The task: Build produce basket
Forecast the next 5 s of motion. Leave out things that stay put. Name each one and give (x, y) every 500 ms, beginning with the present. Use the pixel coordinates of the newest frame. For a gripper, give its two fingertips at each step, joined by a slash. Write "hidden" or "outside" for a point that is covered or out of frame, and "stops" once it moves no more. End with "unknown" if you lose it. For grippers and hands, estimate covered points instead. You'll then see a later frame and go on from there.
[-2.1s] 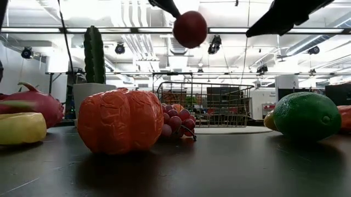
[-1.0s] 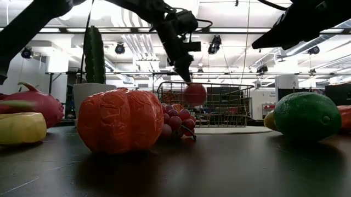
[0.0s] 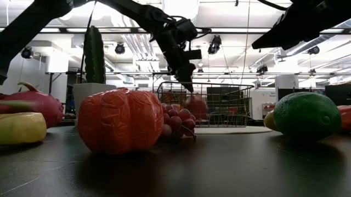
red pomegranate: (197, 107) (198, 110) (198, 112) stops
yellow corn cob: (292, 120) (292, 120) (292, 120) (292, 120) (292, 120) (292, 120) (288, 116) (272, 95) (256, 73) (242, 56) hidden
right gripper: (252, 45)/(254, 48) (252, 46)/(255, 50) (253, 48)/(255, 51) (256, 53)/(258, 57) (273, 76)/(271, 77) (289, 98)/(285, 98) (299, 111)/(292, 111) (281, 88)/(276, 89) (263, 64)/(260, 67) (241, 47)/(239, 50) (199, 53)/(200, 54)

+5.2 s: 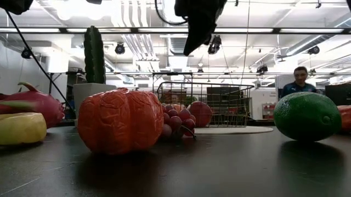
yellow corn cob: hidden hidden hidden hidden hidden hidden hidden (144, 73) (149, 59) (160, 33) (171, 7)
left gripper: outside (132, 2)/(129, 0) (141, 62)/(140, 62) (144, 102)/(150, 100) (143, 119)/(150, 116) (142, 124)/(149, 122) (143, 107)/(146, 105) (145, 84)/(144, 82) (151, 59)/(148, 58) (162, 33)/(159, 34) (172, 7)/(170, 9)
right gripper: (185, 55)/(188, 55) (202, 55)/(205, 54) (224, 34)/(227, 35) (236, 24)/(239, 27) (237, 25)/(240, 27) (237, 25)/(240, 27) (233, 23)/(235, 28) (227, 20)/(227, 30) (218, 15)/(218, 25) (205, 9)/(207, 14) (193, 2)/(196, 3)

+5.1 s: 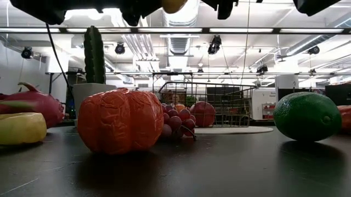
yellow corn cob: (173, 1) (178, 3) (201, 44) (214, 87) (214, 109) (213, 115) stops
left gripper: (174, 0)/(173, 3) (177, 0)/(175, 7) (157, 5)/(156, 14) (154, 6)/(153, 14) (153, 6)/(152, 15) (151, 8)/(151, 26) (122, 33)/(128, 51) (44, 68)/(75, 83) (0, 120)/(46, 123) outside outside
right gripper: (189, 0)/(193, 0) (181, 0)/(185, 0) (193, 38)/(200, 37) (206, 86)/(213, 84) (211, 104)/(217, 103) (205, 69)/(213, 71) (207, 28)/(209, 36) (213, 9)/(207, 21) (217, 21)/(210, 32) (215, 17)/(209, 29) (213, 12)/(208, 25)

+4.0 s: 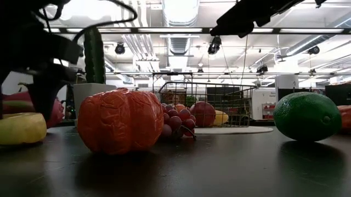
yellow banana: (14, 129) hidden hidden hidden hidden (155, 11) (157, 15) (162, 17) (181, 20) (185, 61) (181, 86)
left gripper: (0, 120)/(46, 123) outside outside outside outside (162, 0)/(158, 10) (165, 3)/(158, 16) (166, 3)/(158, 20) (159, 1)/(153, 13) (150, 0)/(144, 8) (147, 1)/(141, 8)
right gripper: (217, 21)/(210, 32) (215, 17)/(209, 29) (213, 12)/(208, 25) outside outside outside outside outside (180, 0)/(189, 0) (177, 42)/(185, 40) (171, 70)/(181, 66)

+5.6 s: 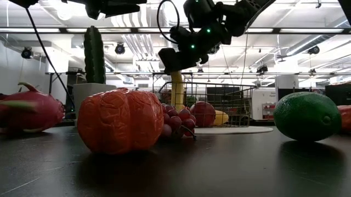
yellow banana: (177, 92) (179, 97) (180, 100) stops
pink dragon fruit: (29, 111) (29, 111) (29, 111) (29, 111) (29, 111) (29, 111) (29, 111) (30, 111) (31, 112) (31, 113) (69, 88)
left gripper: (147, 1)/(140, 9) (147, 1)/(140, 9) (147, 2)/(140, 12) (117, 40)/(119, 48) (50, 88)/(63, 92) (34, 98)/(27, 95) (41, 91)/(30, 88) (47, 93)/(36, 90) (43, 108)/(40, 105) (34, 118)/(38, 114) (78, 85)/(76, 84)
right gripper: (166, 74)/(178, 69) (163, 67)/(175, 63) (171, 49)/(182, 48) (196, 23)/(202, 27) (210, 17)/(215, 25) (210, 19)/(214, 26) (210, 20)/(214, 27) (210, 23)/(215, 29) (212, 28)/(217, 34) (213, 29)/(218, 35) (213, 35)/(217, 41)

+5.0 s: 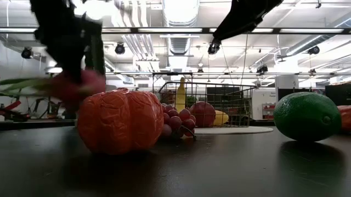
pink dragon fruit: (69, 88) (163, 11) (165, 5) (167, 1) (168, 1) (171, 2) (175, 3) (179, 8) (209, 32) (230, 73) (233, 77)
left gripper: (78, 85)/(76, 84) (173, 0)/(167, 0) outside outside outside outside (169, 0)/(166, 0) (158, 0)/(155, 0) (139, 6)/(137, 9) (143, 7)/(138, 16) (142, 7)/(138, 16)
right gripper: (213, 35)/(217, 41) (211, 0)/(199, 16) (192, 0)/(186, 7) (180, 0)/(178, 1) (181, 0)/(179, 0) (181, 0)/(179, 0) (181, 0)/(180, 0) (181, 0)/(182, 2) (213, 34)/(216, 27) (231, 60)/(239, 69) (215, 58)/(243, 72)

